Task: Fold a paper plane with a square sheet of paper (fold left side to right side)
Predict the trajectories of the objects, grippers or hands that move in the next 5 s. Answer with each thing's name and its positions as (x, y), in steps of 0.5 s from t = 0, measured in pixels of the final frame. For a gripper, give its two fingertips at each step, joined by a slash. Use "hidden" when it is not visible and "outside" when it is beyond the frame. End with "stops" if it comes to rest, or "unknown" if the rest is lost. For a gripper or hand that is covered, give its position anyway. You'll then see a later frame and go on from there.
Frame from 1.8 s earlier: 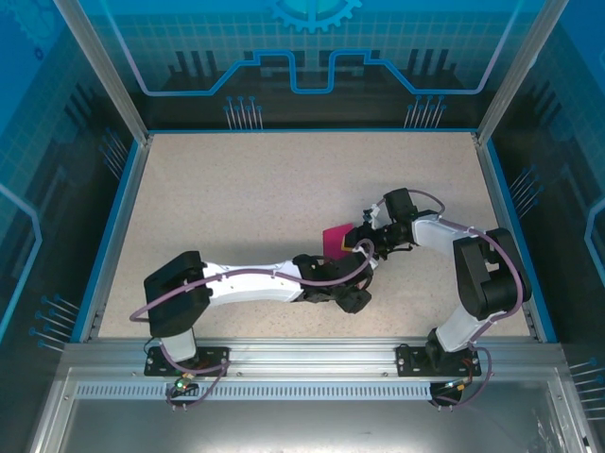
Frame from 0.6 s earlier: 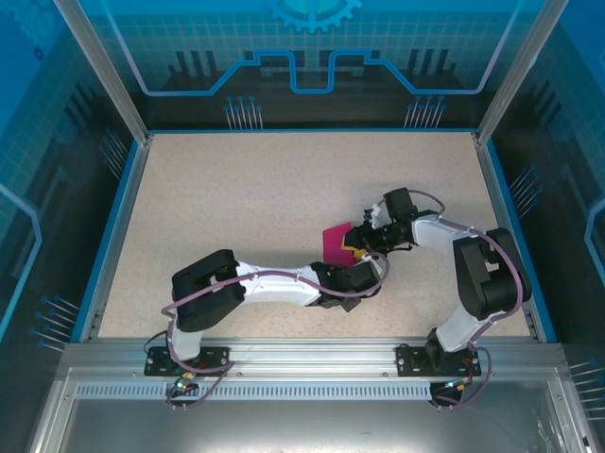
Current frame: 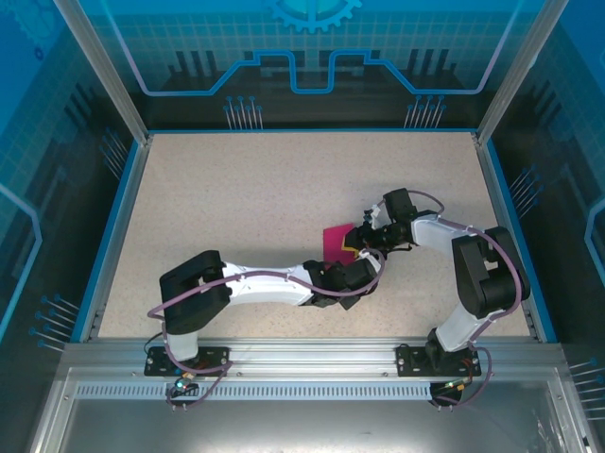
robot's left gripper: (351, 281)/(352, 282) (347, 280)/(347, 280) (346, 277)/(346, 277) (335, 263)/(335, 263) (326, 265)/(326, 265) stops
robot's right gripper: (342, 248)/(349, 254) (341, 245)/(350, 252) (353, 219)/(364, 227) (363, 270)/(364, 270) (355, 289)/(356, 289) (356, 289)/(358, 290) (356, 289)/(358, 290) (356, 289)/(358, 289) (356, 289)/(358, 290) (356, 286)/(358, 286) (342, 265)/(344, 266)

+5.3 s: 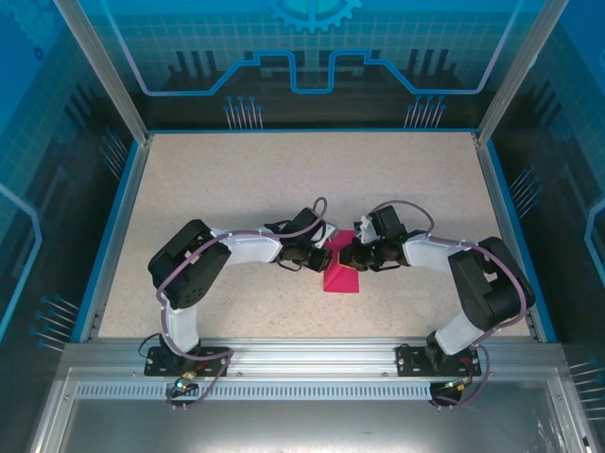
robot's left gripper: (327, 264)/(327, 264) (327, 264)/(327, 264) (327, 264)/(327, 264) (327, 263)/(327, 264) (329, 250)/(334, 253) (339, 284)/(343, 286) (336, 286)/(340, 287) (334, 287)/(337, 288) (331, 288)/(334, 290) (329, 290)/(331, 291) (320, 295)/(321, 295)

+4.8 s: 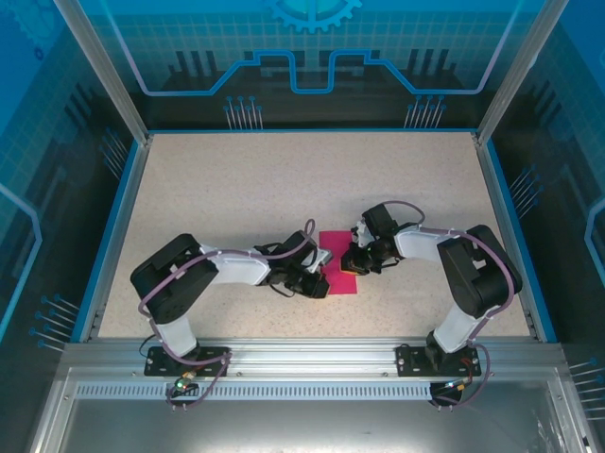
robot's left gripper: (325, 294)/(326, 294) (328, 284)/(329, 284) (327, 288)/(328, 288) (327, 289)/(328, 289) (327, 288)/(328, 289) (327, 289)/(328, 289) (327, 289)/(328, 289) (327, 289)/(328, 289) (327, 288)/(328, 289) (336, 278)/(337, 278) (336, 278)/(337, 278)
robot's right gripper: (342, 270)/(344, 271) (342, 270)/(344, 271) (342, 270)/(344, 271) (336, 276)/(337, 276) (335, 280)/(336, 280) (343, 272)/(344, 272) (357, 260)/(359, 260) (343, 259)/(344, 259) (342, 270)/(343, 271) stops

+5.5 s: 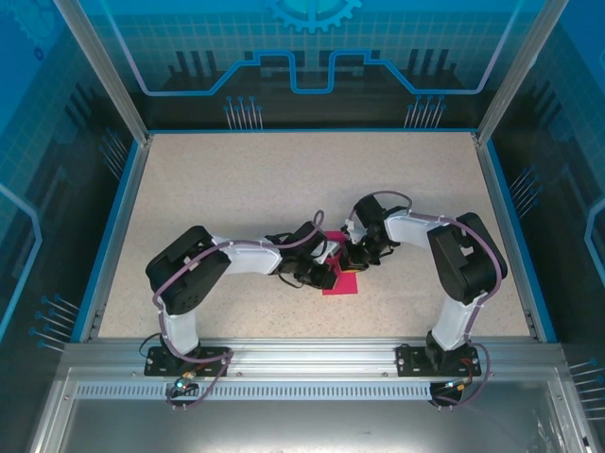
pink folded paper: (338, 262) (338, 262) (337, 261) (337, 261) (337, 260) (337, 258) (342, 209) (332, 181) (328, 187) (320, 206) (300, 238)
robot's left gripper: (332, 286)/(333, 286) (316, 296)/(318, 297) (316, 272)/(326, 272) (326, 266)/(328, 266) (326, 264)/(326, 264) (317, 261)/(324, 261) (300, 213)/(314, 209) (317, 198)/(323, 197) (322, 196)/(322, 196) (319, 221)/(320, 221) (294, 253)/(294, 253)
robot's right gripper: (342, 271)/(343, 271) (340, 268)/(343, 268) (354, 255)/(366, 256) (350, 262)/(364, 265) (342, 260)/(354, 265) (338, 262)/(339, 263) (348, 213)/(348, 214) (338, 188)/(338, 188) (333, 188)/(333, 187) (378, 199)/(396, 201) (418, 220)/(450, 229)

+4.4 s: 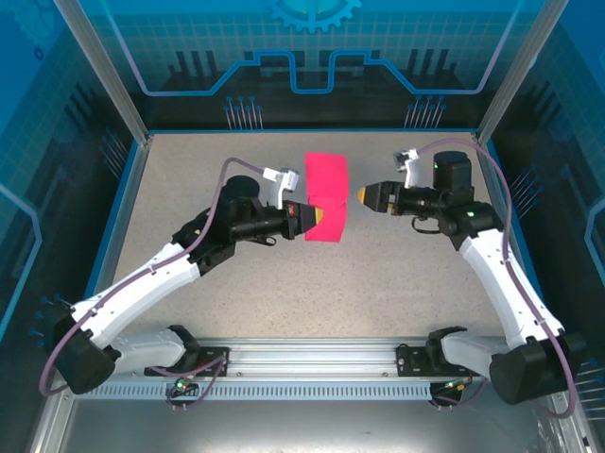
pink folded paper: (326, 197) (302, 235) (298, 249) (306, 257) (314, 257) stops
robot's left gripper: (321, 213)/(321, 213) (299, 250)/(299, 250) (296, 260)/(296, 260) (313, 268)/(320, 270) (311, 254)/(332, 256) (289, 256)/(306, 250) (296, 259)/(310, 253) (304, 257)/(304, 256) (305, 257)/(305, 257) (304, 258)/(306, 257) (298, 245)/(301, 243)
robot's right gripper: (360, 194)/(371, 194) (417, 218)/(449, 227) (416, 224)/(446, 233) (407, 226)/(434, 235) (381, 238)/(398, 245) (340, 242)/(358, 244) (338, 247)/(357, 244) (320, 295)/(335, 274) (308, 293)/(320, 270) (308, 280)/(308, 280) (307, 279)/(307, 279)

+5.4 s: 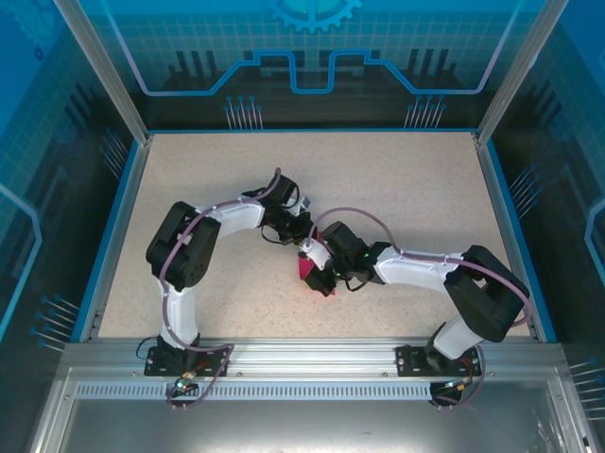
robot's left gripper: (315, 241)/(317, 241) (317, 249)/(317, 249) (317, 249)/(317, 249) (318, 249)/(318, 249) (318, 249)/(318, 249) (318, 249)/(318, 249) (318, 249)/(318, 249) (318, 249)/(319, 249) (316, 246)/(322, 244) (316, 252)/(317, 252) (322, 265)/(323, 265)
robot's right gripper: (306, 281)/(306, 281) (313, 274)/(313, 274) (324, 268)/(324, 268) (328, 265)/(328, 265) stops

